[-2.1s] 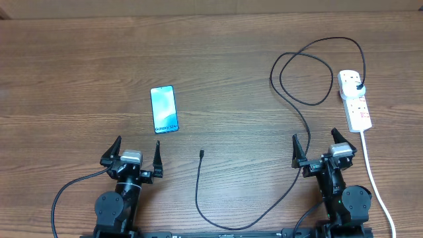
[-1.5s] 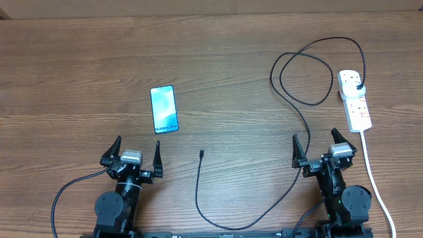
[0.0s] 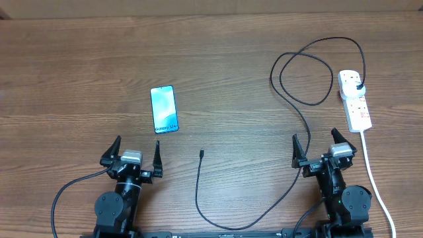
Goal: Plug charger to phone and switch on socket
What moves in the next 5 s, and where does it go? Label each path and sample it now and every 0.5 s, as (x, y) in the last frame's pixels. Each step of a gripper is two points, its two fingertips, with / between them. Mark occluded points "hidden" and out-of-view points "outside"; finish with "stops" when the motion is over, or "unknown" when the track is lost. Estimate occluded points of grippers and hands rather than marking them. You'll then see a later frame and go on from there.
robot's left gripper: (121, 137)/(157, 142) (117, 137)/(153, 141) (116, 140)/(154, 146) (133, 117)/(170, 128) (150, 103)/(182, 105) (172, 112)/(172, 112) (170, 115)/(170, 115) (166, 113)/(167, 113) (152, 112)/(179, 105) (150, 114)/(179, 106) (152, 115)/(181, 108)

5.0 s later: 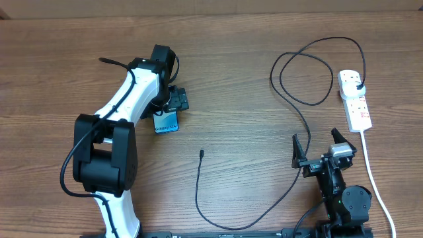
Galaxy phone with blue screen: (165, 109) (165, 109) (165, 109) (165, 109) (165, 109) (165, 109) (165, 109) (165, 113) (166, 120) (167, 126) (168, 129)
robot's left gripper: (152, 115)/(181, 108) (150, 113)/(179, 107) (150, 112)/(179, 106) (152, 115)/(180, 108) (152, 115)/(180, 109) (152, 115)/(180, 109) (152, 117)/(180, 110) (158, 123)/(178, 119) (154, 137)/(183, 131) (155, 126)/(183, 119) (155, 126)/(183, 119)

